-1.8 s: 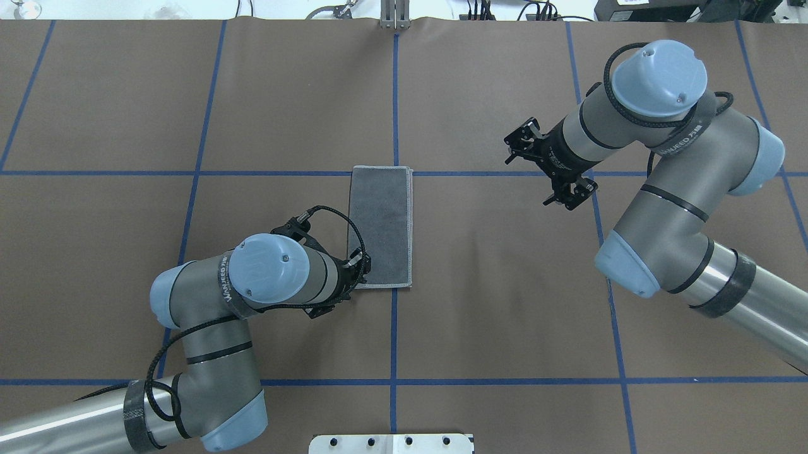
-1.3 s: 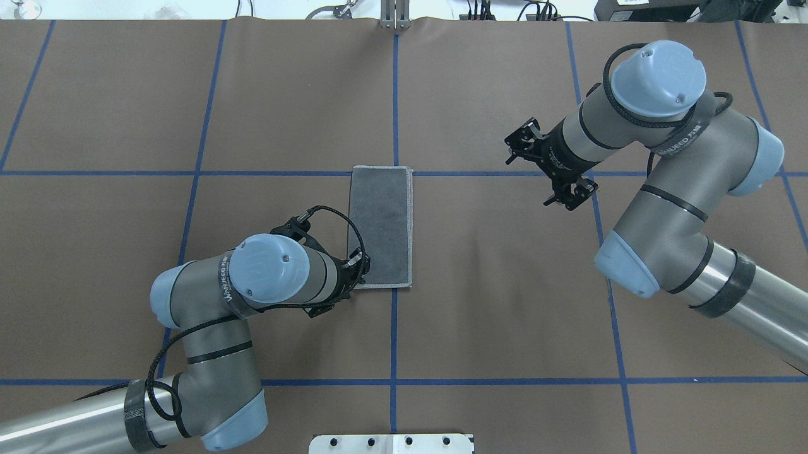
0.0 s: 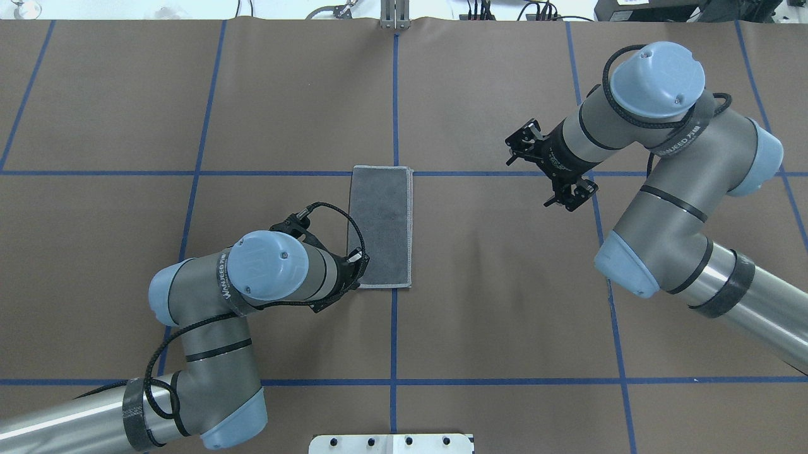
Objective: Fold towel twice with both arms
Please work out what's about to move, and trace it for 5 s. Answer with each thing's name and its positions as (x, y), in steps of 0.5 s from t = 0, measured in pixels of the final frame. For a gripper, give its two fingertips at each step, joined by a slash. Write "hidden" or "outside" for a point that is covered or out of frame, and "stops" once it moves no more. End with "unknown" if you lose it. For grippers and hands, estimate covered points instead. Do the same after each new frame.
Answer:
grey towel with pink inner side: (381, 227) (376, 232) (367, 239) (371, 218) (374, 197) (377, 193) stops
robot's left gripper: (355, 284)/(356, 284) (340, 286)/(341, 286) (337, 284)/(337, 283) (358, 212)/(358, 211) (366, 172)/(366, 172) (380, 165)/(380, 165) (392, 161)/(392, 160) (399, 156)/(399, 155) (397, 153)/(397, 152) (393, 151)/(393, 150) (385, 157)/(398, 140)

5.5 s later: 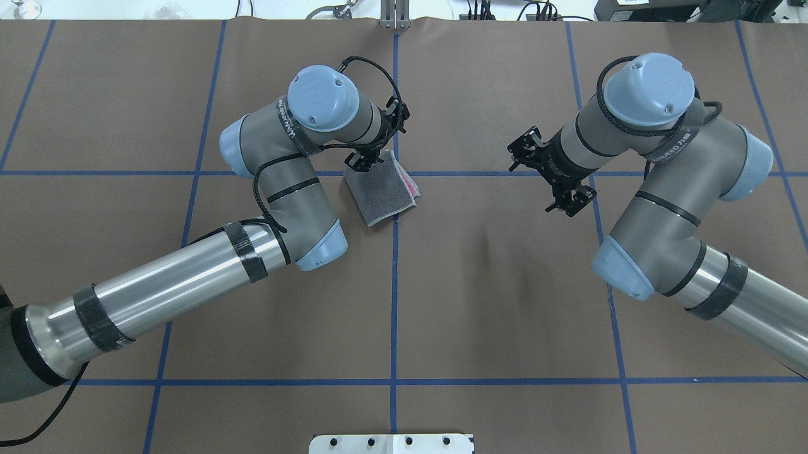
robot's left gripper: (380, 158)/(401, 131) (374, 155)/(395, 129) (358, 170)/(377, 146) (353, 173)/(372, 149) (357, 157)/(377, 131) (367, 158)/(386, 132) (374, 161)/(393, 136) (378, 158)/(397, 133) (381, 145)/(400, 119) (365, 138)/(386, 110) (319, 139)/(339, 110)
robot's right gripper: (512, 170)/(545, 207) (477, 163)/(507, 201) (467, 161)/(496, 199) (465, 163)/(494, 201) (465, 163)/(494, 201) (468, 162)/(497, 201) (474, 163)/(503, 201) (479, 164)/(508, 203) (478, 163)/(507, 201) (448, 168)/(478, 206) (409, 176)/(436, 215)

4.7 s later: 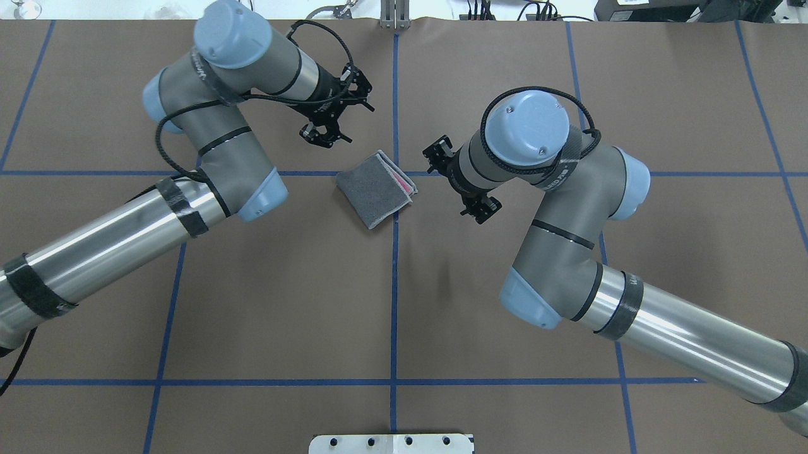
robot's left gripper: (345, 139)/(365, 110) (314, 140)/(335, 110) stops
robot's right gripper: (431, 172)/(461, 210) (402, 177)/(425, 217) (399, 188)/(415, 220) (400, 191)/(413, 216) (400, 185)/(412, 211) (401, 182)/(412, 210) (401, 190)/(413, 217) (403, 192)/(413, 218) (403, 193)/(412, 217) (402, 191)/(410, 214) (404, 197)/(405, 202)

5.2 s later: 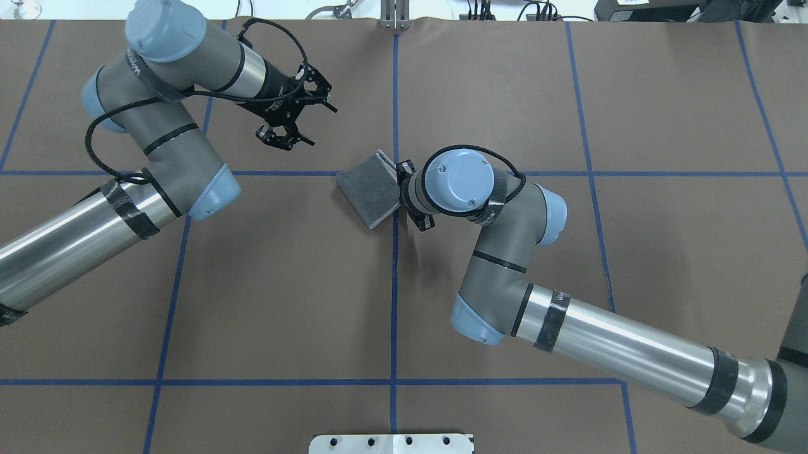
grey towel with pink inner side: (376, 189) (377, 186) (378, 184) (381, 182) (383, 176) stops
robot's left gripper: (313, 142)/(333, 112) (313, 142)/(333, 112) (313, 143)/(334, 113) (313, 144)/(334, 114) (313, 144)/(334, 113) (313, 142)/(334, 112) (314, 144)/(335, 113) (338, 166)/(357, 140) (364, 174)/(364, 174) stops
robot's right gripper: (405, 200)/(405, 200) (407, 192)/(407, 192) (411, 185)/(411, 185) (416, 176)/(416, 176) (414, 165)/(414, 165) (416, 157)/(416, 157) (411, 129)/(423, 156) (413, 112)/(430, 152) (431, 95)/(449, 137) (440, 94)/(459, 135) (441, 91)/(459, 133)

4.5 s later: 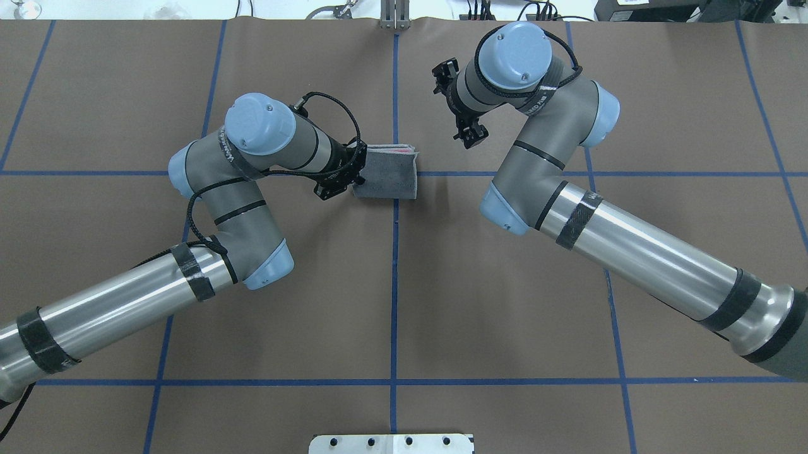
robot's left gripper: (361, 181)/(361, 181) (364, 176)/(364, 176) (377, 169)/(377, 169) (378, 183)/(378, 183) (379, 184)/(379, 184) (389, 173)/(389, 173) (396, 165)/(396, 165) (356, 129)/(373, 106) (218, 122)/(255, 93) (58, 125)/(101, 119) outside
robot's right gripper: (440, 93)/(459, 135) (441, 91)/(460, 132) (448, 89)/(466, 131) (454, 86)/(472, 128) (456, 85)/(474, 127) (457, 83)/(476, 125) (464, 80)/(483, 122) (509, 72)/(534, 111) (573, 78)/(610, 108) (678, 99)/(726, 110) (784, 140)/outside

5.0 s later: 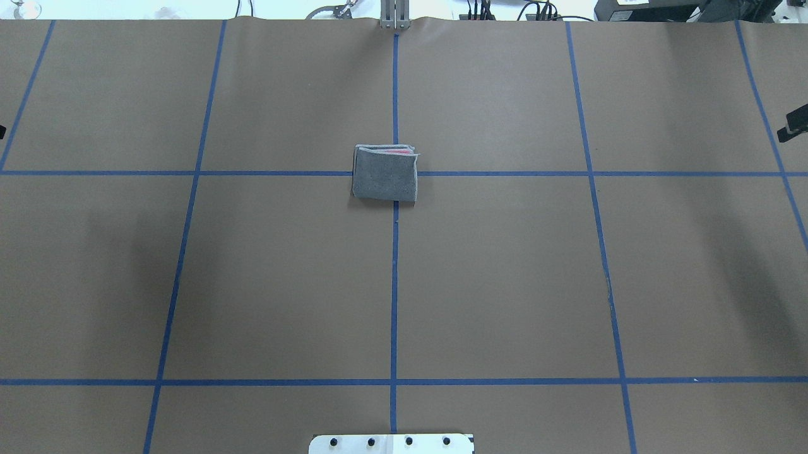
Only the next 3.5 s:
robot's left gripper: outside/(1, 137) outside outside outside outside stops
robot's right gripper: (779, 138)/outside outside outside outside outside outside outside outside

